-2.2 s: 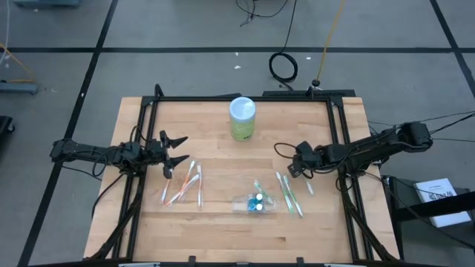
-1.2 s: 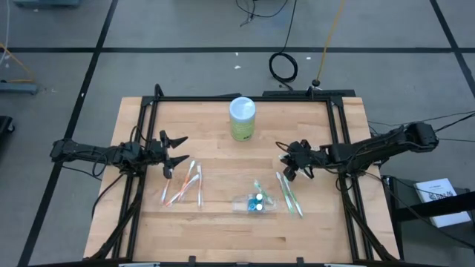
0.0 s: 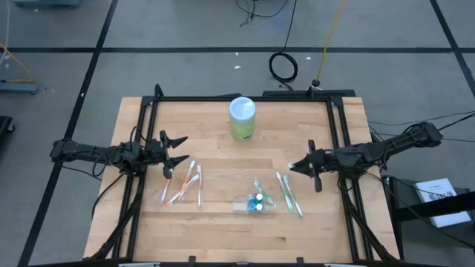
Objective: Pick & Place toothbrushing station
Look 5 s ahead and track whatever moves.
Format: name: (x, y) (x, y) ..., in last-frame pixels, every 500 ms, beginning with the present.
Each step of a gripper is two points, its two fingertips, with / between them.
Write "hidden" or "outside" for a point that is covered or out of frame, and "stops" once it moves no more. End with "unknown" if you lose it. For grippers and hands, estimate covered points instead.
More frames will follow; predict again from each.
green toothbrush: (297, 168) (301, 177) (294, 186) (272, 188) (269, 191) stops
robot's right gripper: (291, 168)/(291, 166) (299, 177)/(299, 176) (299, 182)/(298, 180) (269, 182)/(269, 181) (265, 185)/(264, 184) (266, 189)/(265, 188) (265, 190)/(265, 189) (265, 183)/(266, 175) (272, 184)/(273, 173) (283, 173)/(286, 166) (283, 176)/(288, 170)

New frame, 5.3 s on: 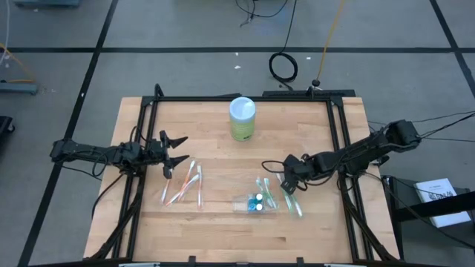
green toothbrush: (293, 196) (297, 192) (301, 189) (302, 186) (296, 186) (290, 185) (283, 197) (276, 195) (268, 194) stops
robot's right gripper: (285, 178)/(289, 173) (284, 180)/(288, 176) (287, 178)/(288, 177) (285, 166)/(285, 166) (281, 158)/(281, 158) (274, 164)/(274, 164) (281, 196)/(281, 196) (276, 185)/(276, 185) (265, 186)/(265, 186) (260, 191)/(260, 191) (259, 193)/(259, 193)

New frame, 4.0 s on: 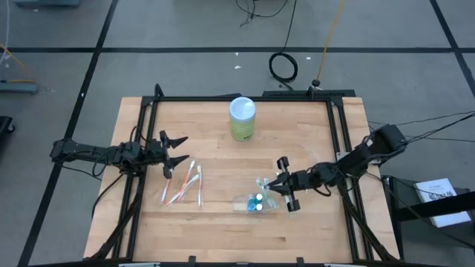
green toothbrush: (285, 193) (285, 193) (285, 193) (285, 193) (285, 193) (285, 193) (285, 193) (285, 193) (286, 193) (286, 189) (287, 181)
robot's right gripper: (265, 186)/(265, 186) (260, 191)/(260, 191) (259, 193)/(259, 193) (260, 195)/(259, 189) (266, 188)/(266, 175) (279, 170)/(283, 160) (275, 179)/(279, 171) (276, 178)/(280, 170) (278, 178)/(282, 171) (279, 176)/(281, 173) (280, 176)/(280, 176)

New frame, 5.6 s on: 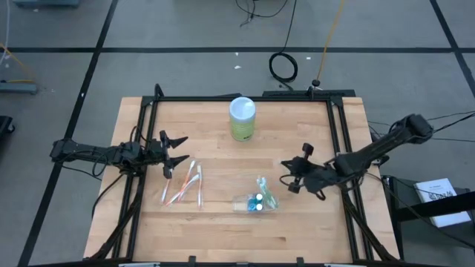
green toothbrush: (288, 174) (279, 176) (275, 183) (271, 197) (272, 196) (277, 195) (277, 200) (274, 195) (276, 191) stops
robot's right gripper: (281, 162)/(281, 162) (279, 166)/(279, 166) (280, 177)/(280, 177) (274, 190)/(274, 190) (276, 188)/(276, 188) (280, 187)/(280, 187) (283, 198)/(283, 198) (278, 197)/(278, 197) (283, 189)/(282, 183) (304, 192)/(300, 184) (306, 191)/(303, 185)

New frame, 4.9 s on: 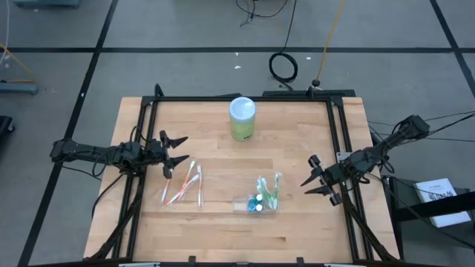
orange toothbrush: (167, 185) (167, 185) (167, 185) (167, 185) (167, 185) (167, 185) (167, 185) (168, 185) (171, 183) (174, 181) (176, 179)
robot's left gripper: (188, 145)/(190, 156) (187, 142)/(188, 152) (186, 140)/(188, 150) (187, 144)/(189, 152) (186, 150)/(191, 157) (168, 165)/(178, 168) (167, 165)/(177, 167) (168, 163)/(176, 165) (175, 165)/(175, 165) (180, 161)/(180, 161) (188, 160)/(188, 160)
robot's right gripper: (306, 192)/(303, 185) (307, 175)/(305, 170) (301, 157)/(300, 154) (298, 153)/(298, 152) stops

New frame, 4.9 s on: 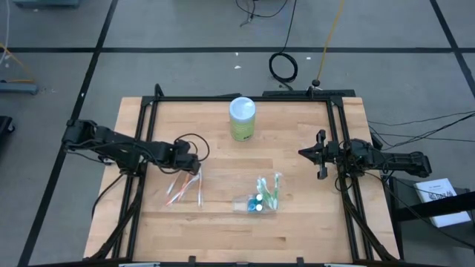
orange toothbrush: (176, 179) (177, 178) (177, 177) (177, 178) (177, 178) (179, 176) (182, 174) (184, 172) stops
robot's left gripper: (186, 160)/(186, 160) (194, 160)/(195, 160) (180, 160)/(187, 164) (177, 163)/(186, 167) (182, 165)/(182, 166) (187, 164)/(187, 164) (209, 164)/(209, 164) (209, 205)/(208, 205) (215, 198)/(213, 204) (221, 190)/(216, 206) (211, 211)/(204, 221)

